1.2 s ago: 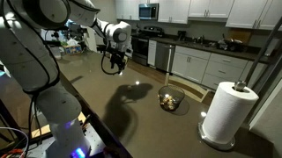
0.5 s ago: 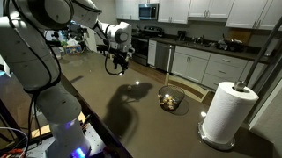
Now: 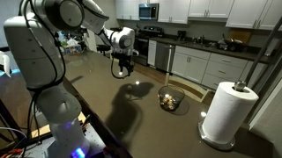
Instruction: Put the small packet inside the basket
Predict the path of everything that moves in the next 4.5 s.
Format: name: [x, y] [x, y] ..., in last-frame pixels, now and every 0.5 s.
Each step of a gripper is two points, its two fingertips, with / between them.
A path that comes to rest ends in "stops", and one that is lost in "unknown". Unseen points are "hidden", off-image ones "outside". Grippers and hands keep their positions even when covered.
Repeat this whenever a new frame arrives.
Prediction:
small tan packet: [130, 88] [130, 88] [130, 88] [130, 88] [130, 87] [135, 81] [143, 72] [152, 74] [160, 78] [162, 80]
gripper: [128, 76]/[122, 72] [134, 83]/[128, 79] [134, 88]/[128, 84] [132, 91]/[127, 88] [131, 90]/[128, 88] [136, 84]/[135, 83] [143, 74]/[142, 73] [152, 76]/[151, 74] [162, 80]/[162, 78] [162, 81]/[162, 78]

